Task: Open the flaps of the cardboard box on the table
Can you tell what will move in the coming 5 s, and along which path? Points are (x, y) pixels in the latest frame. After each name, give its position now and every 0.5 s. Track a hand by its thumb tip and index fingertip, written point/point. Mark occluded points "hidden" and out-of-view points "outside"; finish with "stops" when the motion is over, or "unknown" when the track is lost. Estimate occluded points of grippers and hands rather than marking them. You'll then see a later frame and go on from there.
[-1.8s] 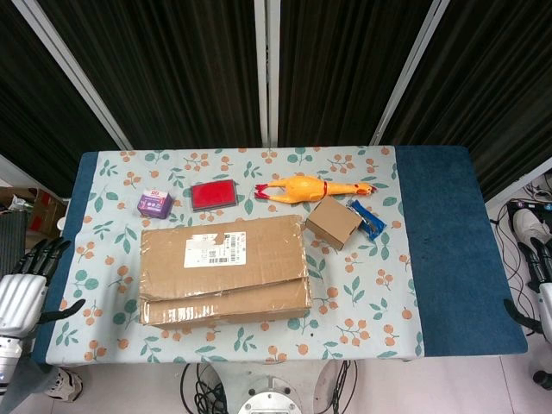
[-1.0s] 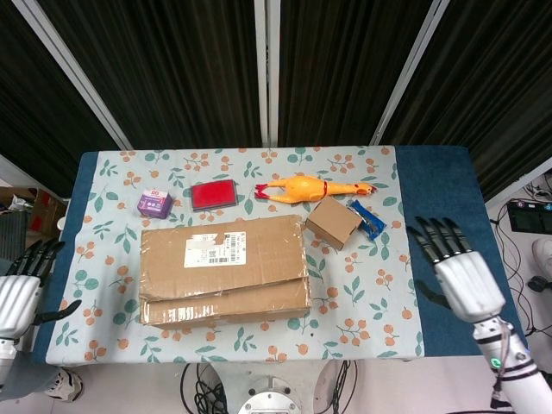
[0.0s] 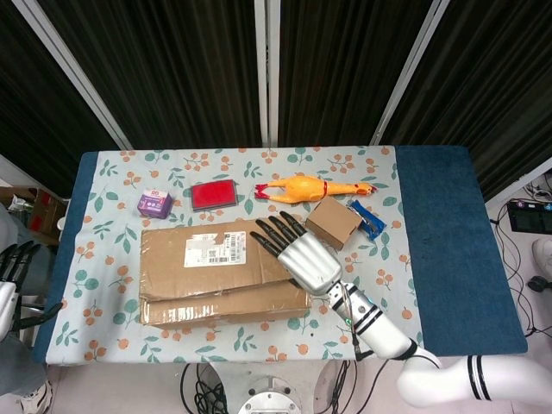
large cardboard box: (224, 272) (223, 257) (223, 257) (224, 270) (224, 270) (224, 270) (224, 270) (223, 271) (223, 285) stops
left robot hand: (62, 304)/(41, 245) (56, 302)/(33, 243) (66, 291)/(45, 230) (122, 262)/(113, 200) (186, 248)/(186, 188) (203, 262)/(204, 205) (209, 271)/(212, 213) (203, 274)/(212, 212) (188, 310)/(214, 250) (168, 323)/(205, 261) (161, 302)/(189, 238)
right robot hand: (288, 279)/(250, 233) (268, 224)/(237, 180) (276, 184)/(253, 139) (377, 183)/(377, 130) (502, 205)/(526, 153) (538, 216)/(550, 184) (545, 216)/(550, 194) outside outside outside outside

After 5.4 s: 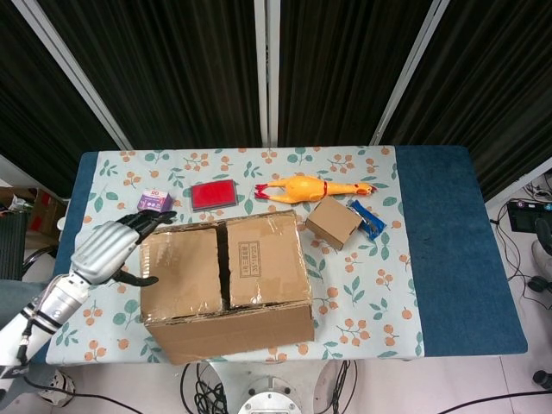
large cardboard box: (227, 285) (227, 285) (227, 285) (248, 282) (254, 281) (261, 280) stops
left robot hand: (158, 279)/(176, 213) (202, 260)/(222, 205) (226, 267)/(251, 211) (253, 244)/(284, 195) (285, 210)/(307, 159) (344, 229)/(365, 161) (349, 229)/(373, 165) (299, 235)/(326, 181) (263, 269)/(284, 226) (252, 297)/(263, 260) (253, 304)/(264, 268)

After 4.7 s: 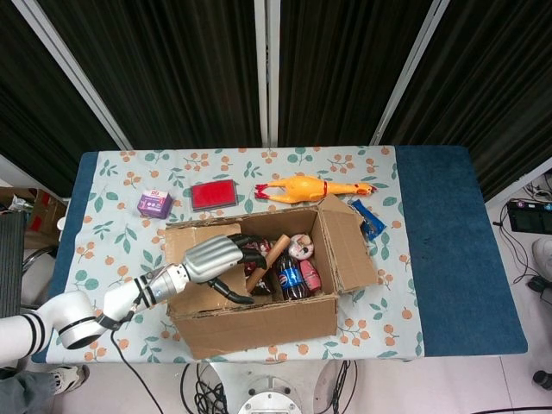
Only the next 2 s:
left robot hand: (254, 301)/(265, 266) (253, 306)/(263, 270) (241, 301)/(252, 264) (205, 285)/(216, 240) (184, 276)/(194, 225)

